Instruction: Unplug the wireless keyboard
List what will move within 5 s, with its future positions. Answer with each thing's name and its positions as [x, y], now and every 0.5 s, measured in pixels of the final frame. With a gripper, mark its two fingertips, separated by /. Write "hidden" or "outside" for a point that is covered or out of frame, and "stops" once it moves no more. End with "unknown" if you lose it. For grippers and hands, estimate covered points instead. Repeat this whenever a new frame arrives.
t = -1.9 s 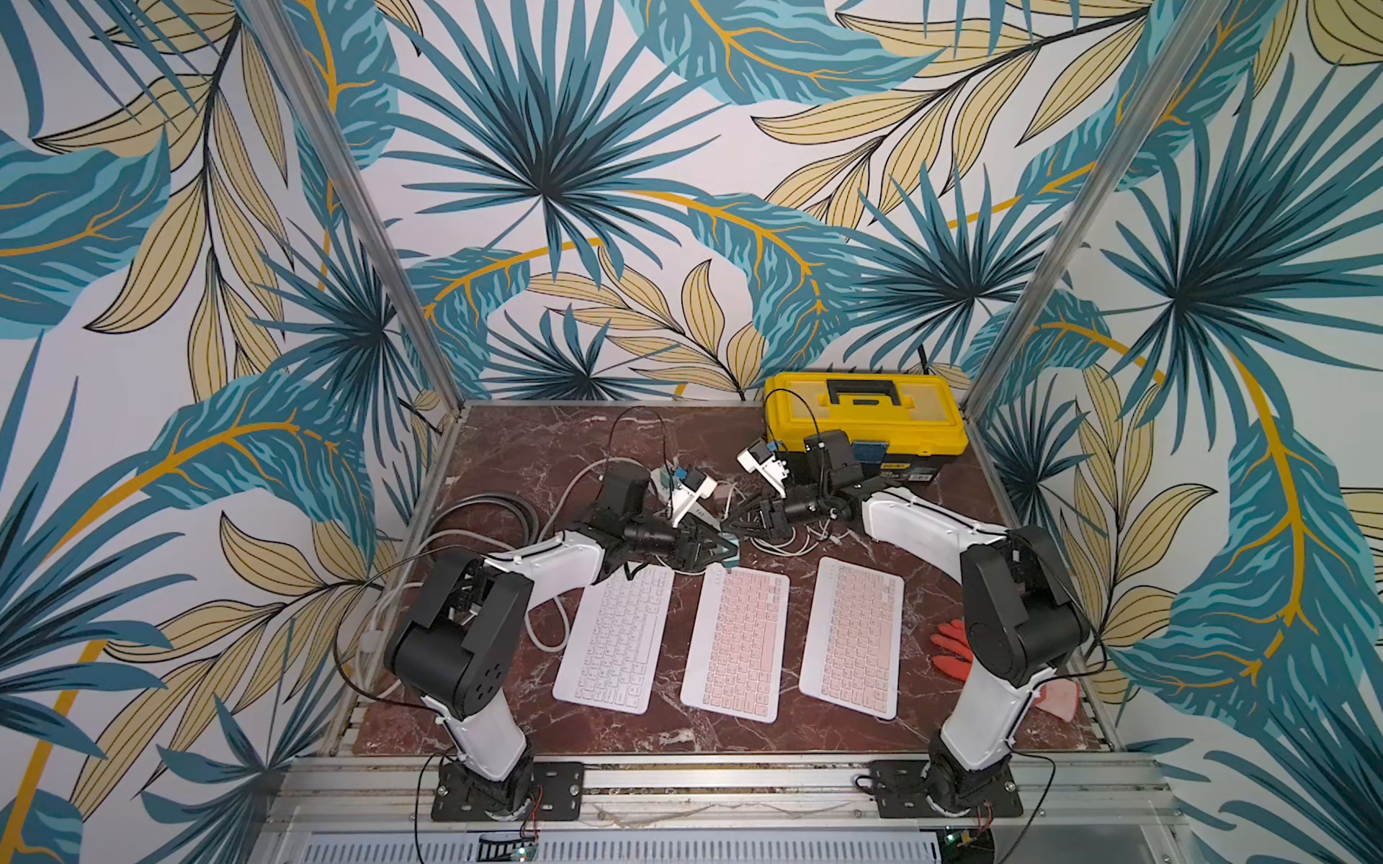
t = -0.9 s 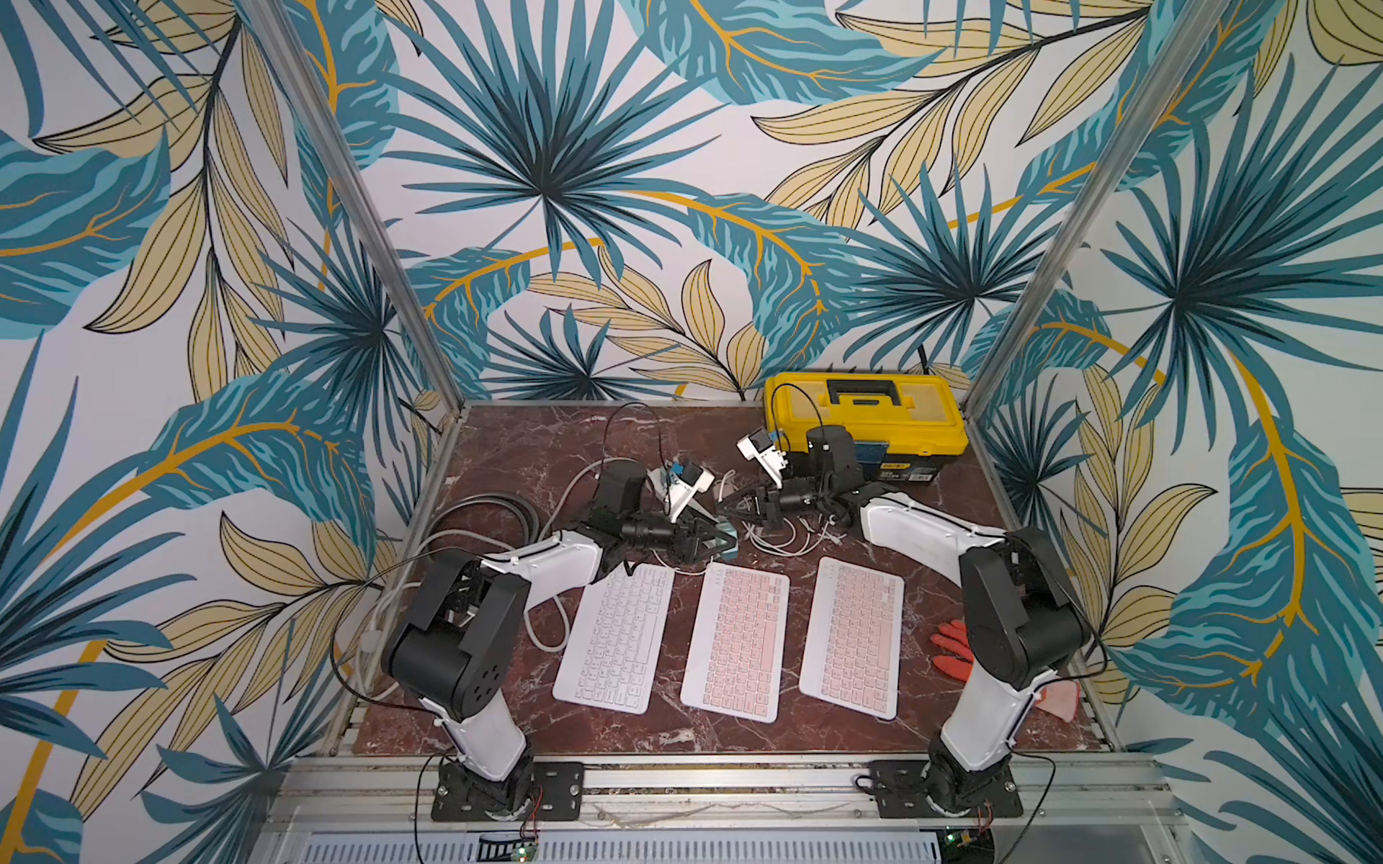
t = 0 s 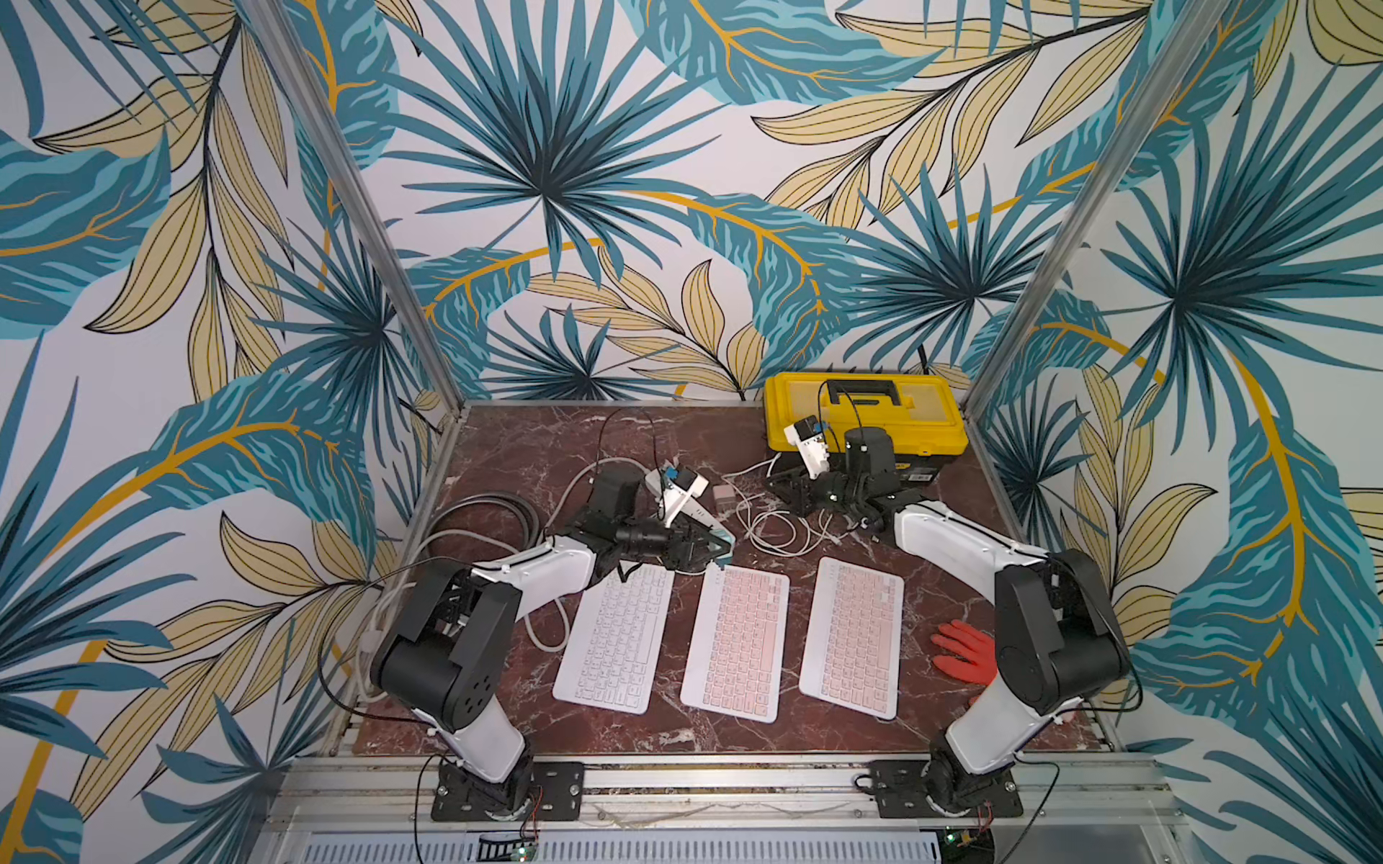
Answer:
white power strip: [696, 521] [696, 519] [696, 520] [696, 521] [696, 521] [668, 519] [657, 518] stops
teal charger: [720, 549] [709, 534] [707, 497] hidden hidden hidden hidden hidden hidden hidden hidden
teal charger: [670, 473] [666, 471] hidden hidden hidden hidden hidden hidden [633, 480] stops
robot's left gripper: [720, 538]/[728, 547] [710, 527]/[721, 535] [711, 481]/[726, 485] [696, 466]/[714, 462] [689, 472]/[709, 467] [659, 480]/[691, 473] [666, 478]/[700, 470] [693, 492]/[724, 485] [728, 536]/[752, 528] [734, 532]/[758, 522] [755, 527]/[762, 524]
robot's right gripper: [762, 483]/[764, 482] [790, 453]/[792, 452] [788, 505]/[790, 505] [772, 534]/[774, 534] [773, 540]/[775, 540] [769, 520]/[771, 520] [762, 463]/[764, 462] [777, 446]/[779, 445] [805, 457]/[808, 457] [803, 471]/[805, 471] [796, 486]/[797, 486]

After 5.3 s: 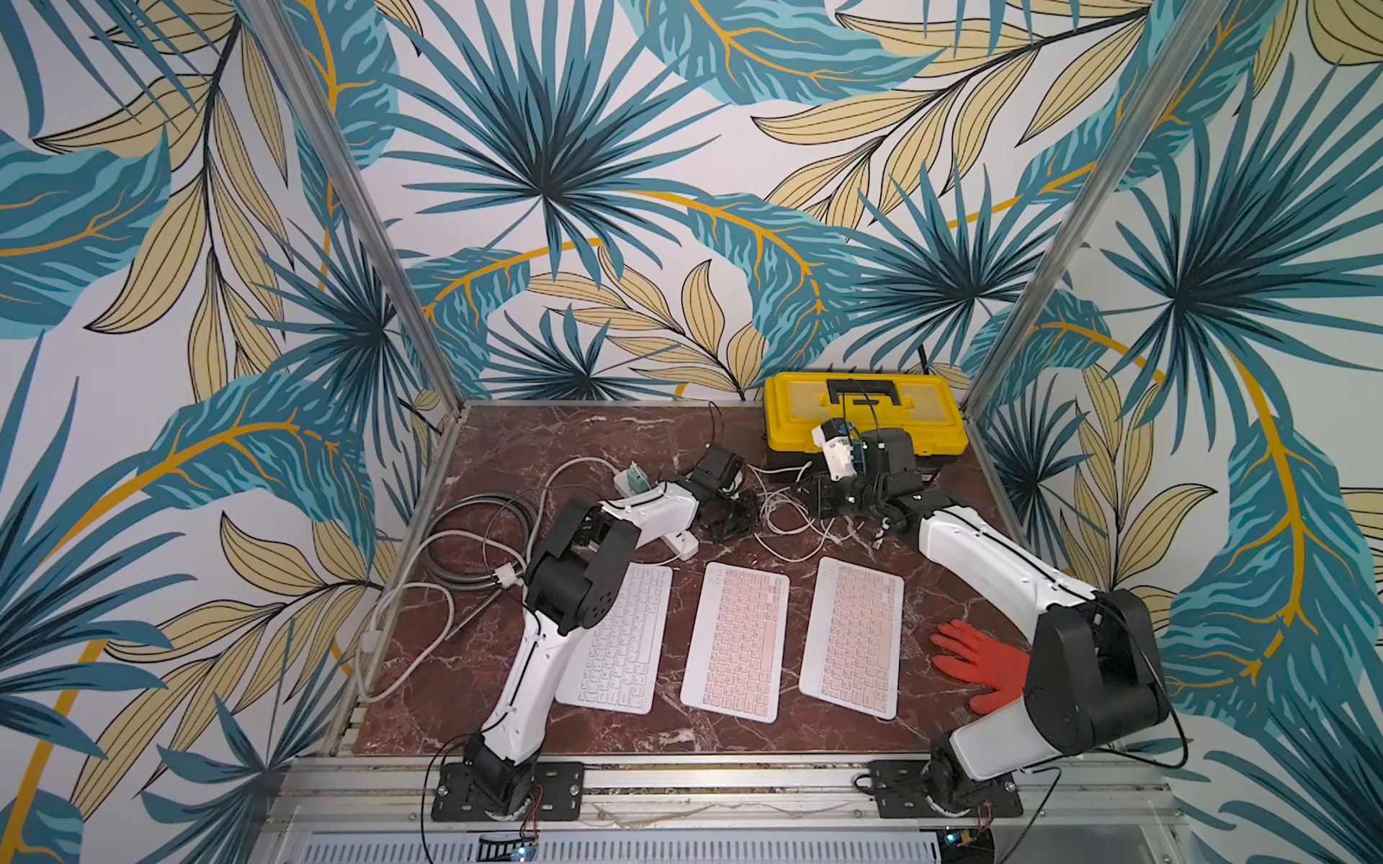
white charging cable: [789, 512] [787, 518] [787, 523] [785, 522] [781, 520] [778, 517] [778, 510] [770, 484] [752, 458] [735, 453] [730, 456]
robot's left gripper: [761, 528]/[762, 528] [756, 546]/[757, 545] [751, 548]/[760, 545] [735, 538]/[753, 532] [713, 530]/[730, 523] [704, 536]/[721, 529] stops
robot's right gripper: [792, 489]/[794, 489] [758, 479]/[761, 479] [747, 483]/[767, 481] [767, 512]/[790, 505] [759, 535]/[783, 529] [757, 537]/[773, 532] [766, 529]/[767, 529] [768, 454]/[769, 454] [730, 438]/[730, 438] [708, 439]/[708, 439] [710, 454]/[724, 455]

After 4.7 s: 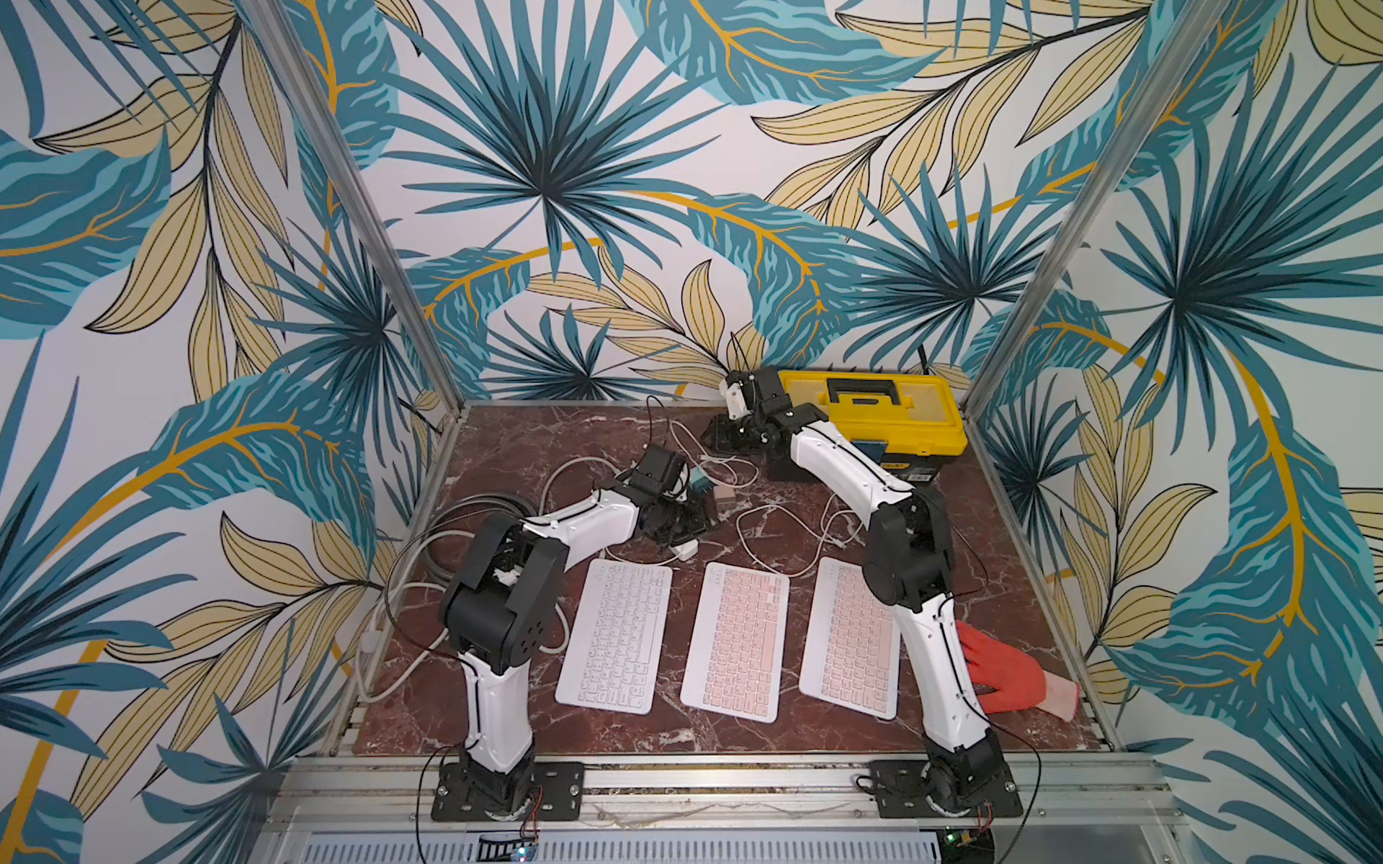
robot's left gripper: [701, 531]/[718, 524] [681, 520]/[699, 510] [616, 490]/[631, 475] [596, 503]/[610, 488] [605, 500]/[618, 487] [607, 503]/[620, 490] [611, 494]/[622, 481] [614, 494]/[623, 482] stops
robot's right gripper: [702, 440]/[715, 441] [725, 450]/[742, 450] [722, 464]/[736, 462] [655, 484]/[669, 480] [635, 488]/[651, 483] [644, 483]/[647, 482] [636, 488]/[653, 479] [663, 456]/[680, 449] [650, 488]/[665, 481] [627, 474]/[643, 466] [633, 482]/[650, 475]

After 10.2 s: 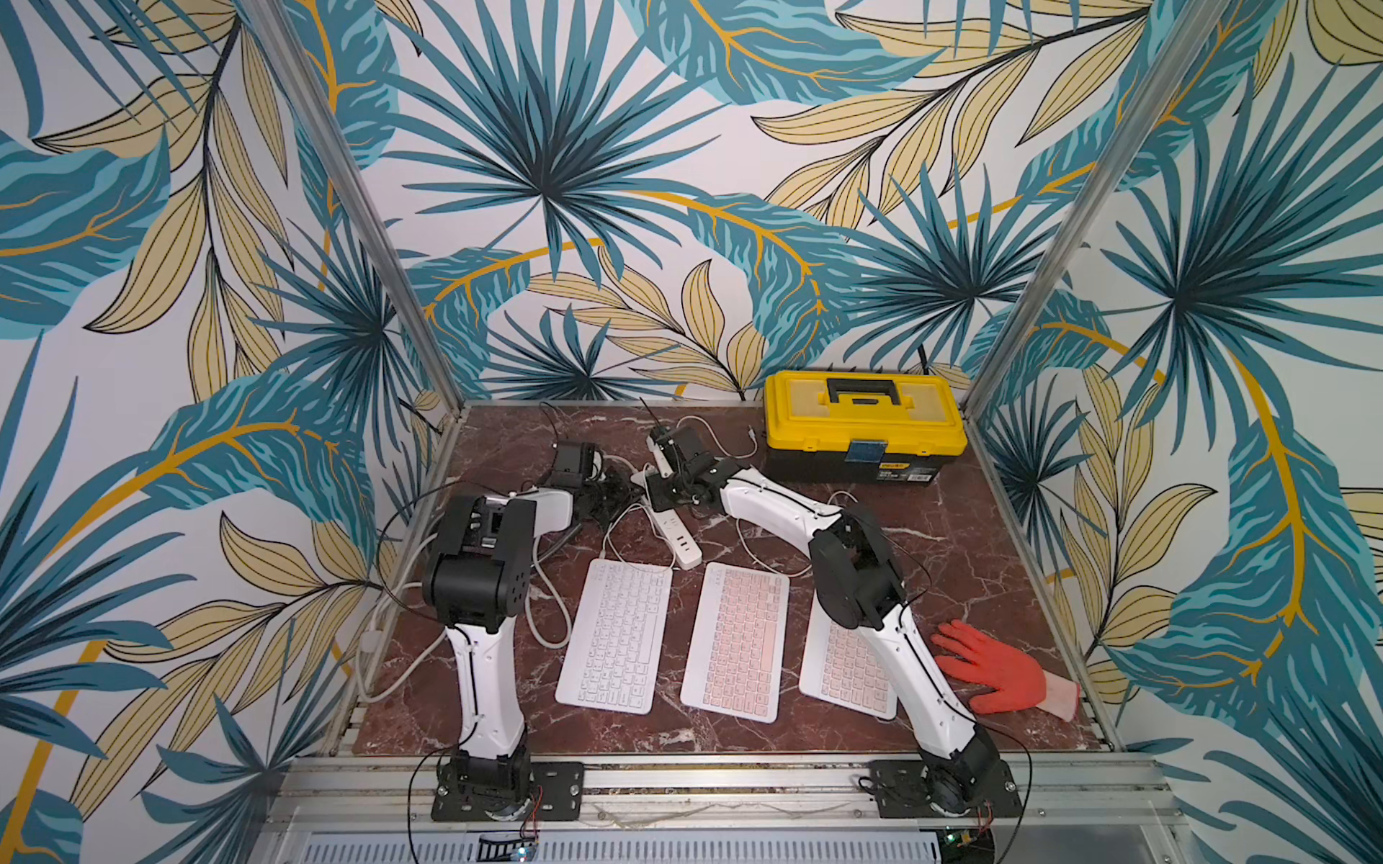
teal charger: [653, 484] hidden hidden hidden hidden hidden hidden hidden [659, 469] [667, 472] [680, 476]
robot's right gripper: [646, 493]/[664, 488] [642, 480]/[655, 476] [642, 485]/[658, 481] [647, 486]/[658, 483] [650, 489]/[660, 484] [655, 487]/[666, 485] [651, 492]/[661, 486] [651, 494]/[661, 488] [626, 467]/[637, 462] [671, 485]/[683, 482] [673, 474]/[681, 471]

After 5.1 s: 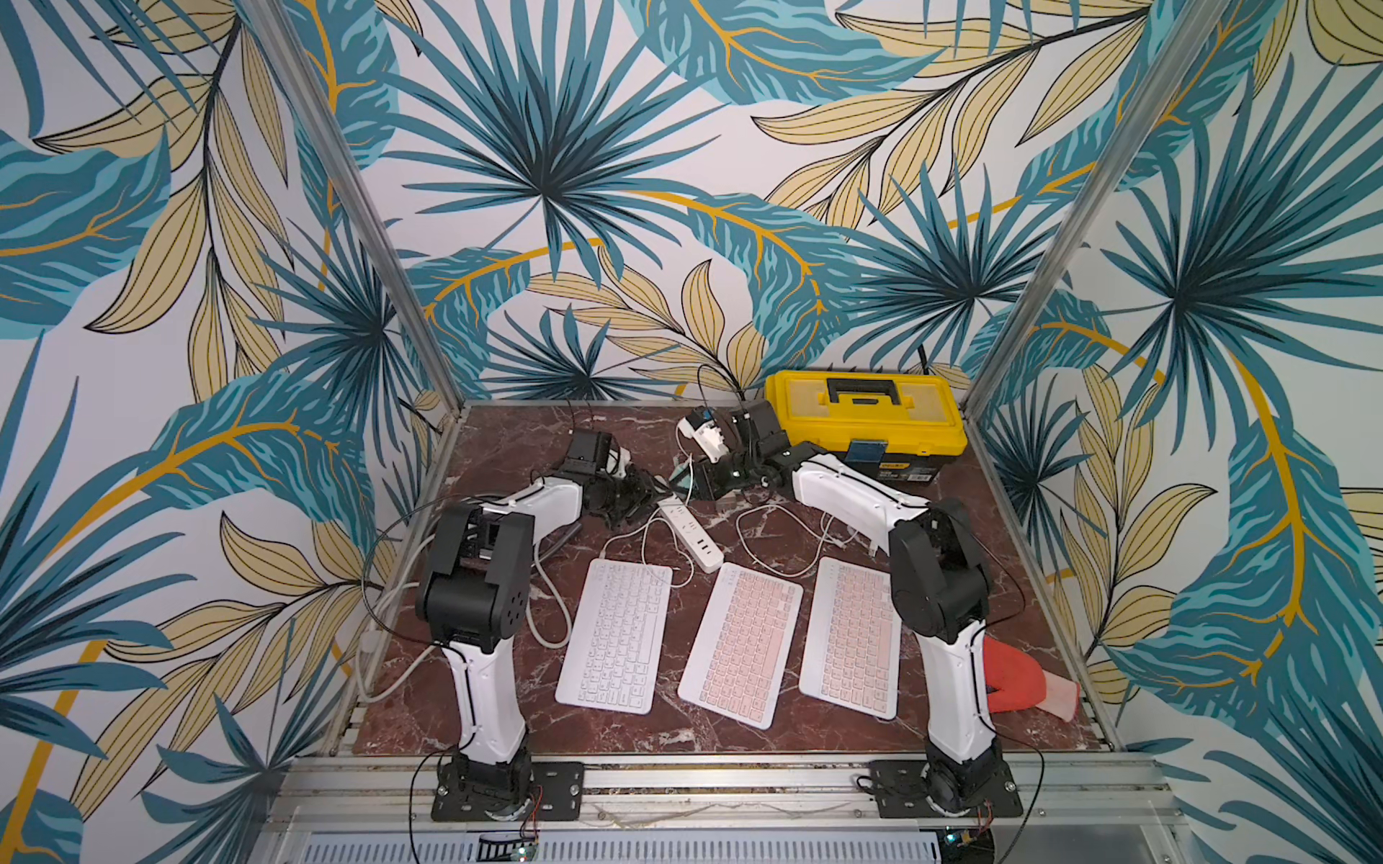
teal charger: [683, 477] [689, 508] [694, 510] [687, 515] [681, 521] [680, 498] [679, 476] [680, 454] [683, 434] stops
robot's left gripper: [658, 505]/[670, 492] [665, 491]/[677, 482] [656, 502]/[668, 494] [653, 508]/[666, 499] [653, 510]/[666, 501] [652, 510]/[665, 501] [659, 484]/[673, 478] [671, 443]/[682, 439] [675, 449]/[683, 445] stops
robot's right gripper: [672, 485]/[679, 481] [674, 519]/[679, 513] [686, 517]/[693, 511] [680, 532]/[690, 522] [680, 536]/[692, 525] [680, 534]/[688, 527] [686, 488]/[693, 483] [672, 468]/[677, 464] [679, 447]/[681, 446] stops

